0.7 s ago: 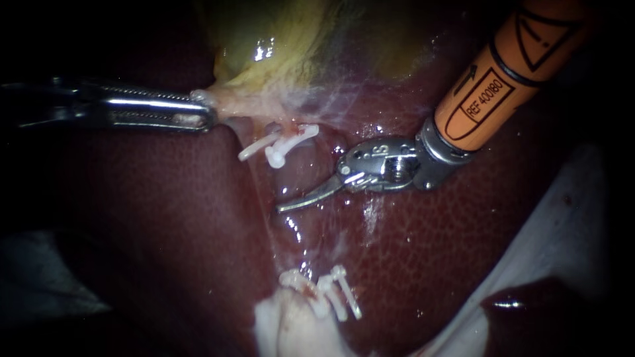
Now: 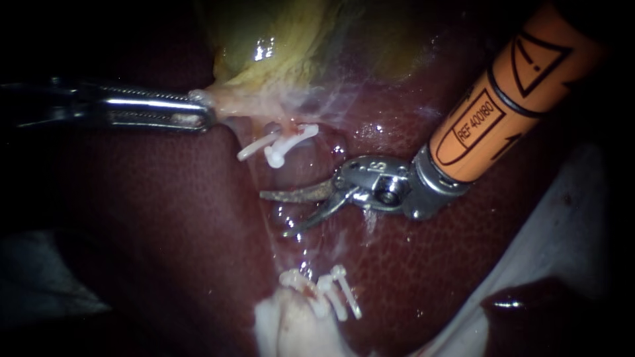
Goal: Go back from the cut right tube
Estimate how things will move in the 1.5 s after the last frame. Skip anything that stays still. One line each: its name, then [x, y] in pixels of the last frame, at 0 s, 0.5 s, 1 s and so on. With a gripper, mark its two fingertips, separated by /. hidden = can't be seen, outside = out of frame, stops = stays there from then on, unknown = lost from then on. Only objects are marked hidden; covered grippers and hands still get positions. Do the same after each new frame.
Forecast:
left grasper: [214, 111]/[211, 125] [211, 112]/[208, 126] [220, 118]/[216, 132] [242, 130]/[238, 143]
right scissors gripper: [260, 194]/[283, 235] [326, 189]/[334, 242] [368, 180]/[370, 237] [379, 176]/[380, 233]

